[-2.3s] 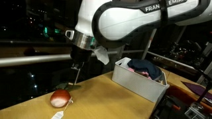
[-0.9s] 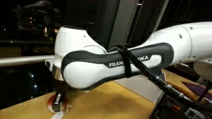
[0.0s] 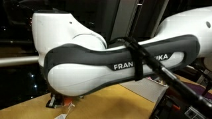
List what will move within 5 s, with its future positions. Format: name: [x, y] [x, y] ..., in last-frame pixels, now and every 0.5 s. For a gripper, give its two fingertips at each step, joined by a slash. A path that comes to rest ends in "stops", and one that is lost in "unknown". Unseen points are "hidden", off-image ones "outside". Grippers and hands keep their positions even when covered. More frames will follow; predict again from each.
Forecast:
red plush fruit with green leaves: [66, 99] [87, 78] [109, 69] [133, 61] [145, 62] [151, 68] [158, 74] [160, 76] stops
gripper: [62, 104]/[62, 104] [81, 82]/[81, 82] [106, 72]/[106, 72] [130, 63]/[130, 63] [155, 54]/[155, 54] [178, 46]/[177, 48] [192, 38]/[193, 41] [191, 37]/[193, 41] [191, 37]/[193, 41] [191, 37]/[193, 41] [181, 39]/[183, 44]

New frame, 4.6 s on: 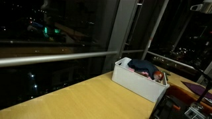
red plush fruit with green leaves: [160, 76] [160, 76] [160, 76] [160, 76] [160, 76] [160, 76] [160, 75] [159, 73] [155, 70] [151, 67] [148, 66]
gripper: [190, 37]/[192, 41] [177, 41]/[180, 46] [169, 54]/[175, 58] [168, 61]/[176, 65] [161, 68]/[170, 71] [163, 72]/[172, 75] [166, 74]/[171, 76] [170, 68]/[171, 68] [167, 48]/[168, 48] [162, 45]/[163, 45] [159, 47]/[164, 49]

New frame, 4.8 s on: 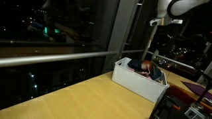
red plush fruit with green leaves: [149, 65] [147, 68] [146, 72] [146, 72] [146, 72] [146, 72] [146, 72] [146, 72] [145, 70] [142, 70] [140, 72]
dark blue cloth: [145, 68] [145, 68] [145, 68] [145, 68] [145, 68] [145, 68] [145, 68] [145, 67] [143, 64] [138, 61] [135, 64]
gripper: [160, 47]/[162, 47] [158, 48]/[166, 50] [150, 45]/[159, 49] [144, 52]/[152, 55] [143, 58]/[151, 61] [141, 62]/[149, 65] [142, 63]/[146, 64] [144, 62]/[144, 62] [144, 54]/[145, 54] [139, 49]/[139, 49] [146, 61]/[147, 61]

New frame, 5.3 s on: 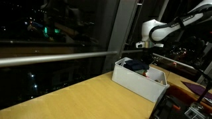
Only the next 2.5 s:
gripper: [147, 67]/[148, 67] [143, 73]/[143, 73] [139, 75]/[141, 76] [138, 64]/[144, 67] [141, 53]/[149, 57] unknown

